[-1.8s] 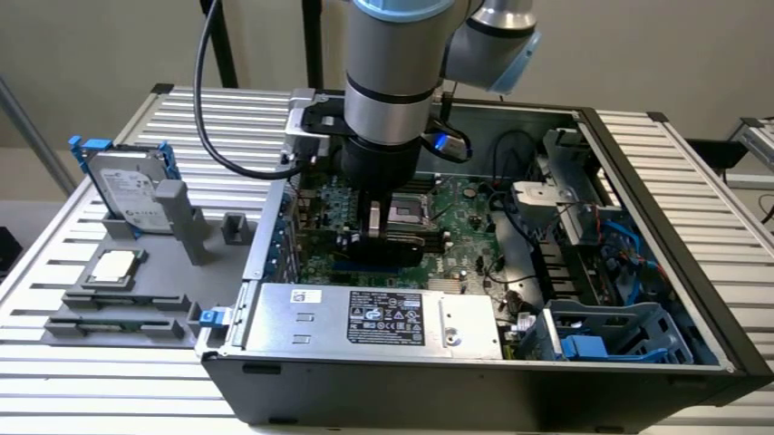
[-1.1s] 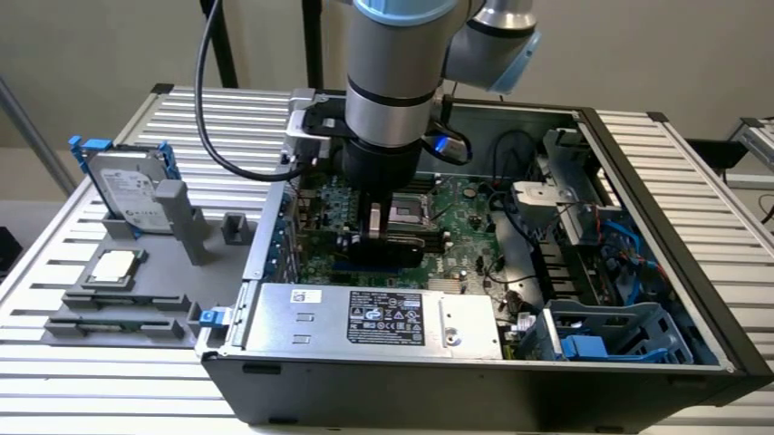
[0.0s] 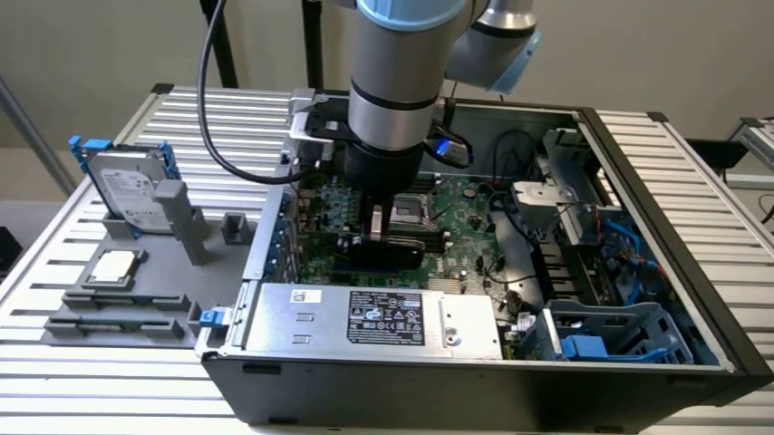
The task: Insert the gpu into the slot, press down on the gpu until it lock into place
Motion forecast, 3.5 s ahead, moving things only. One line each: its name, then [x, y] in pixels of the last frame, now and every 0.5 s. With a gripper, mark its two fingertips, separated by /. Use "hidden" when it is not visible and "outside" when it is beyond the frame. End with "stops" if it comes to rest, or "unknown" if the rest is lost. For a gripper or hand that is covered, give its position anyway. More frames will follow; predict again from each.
gripper: [376, 235]/[376, 245] [376, 236]/[375, 246] [376, 238]/[376, 247] [375, 239]/[375, 249] [376, 240]/[375, 250] [376, 233]/[375, 247] [376, 219]/[375, 237] [375, 208]/[375, 225]

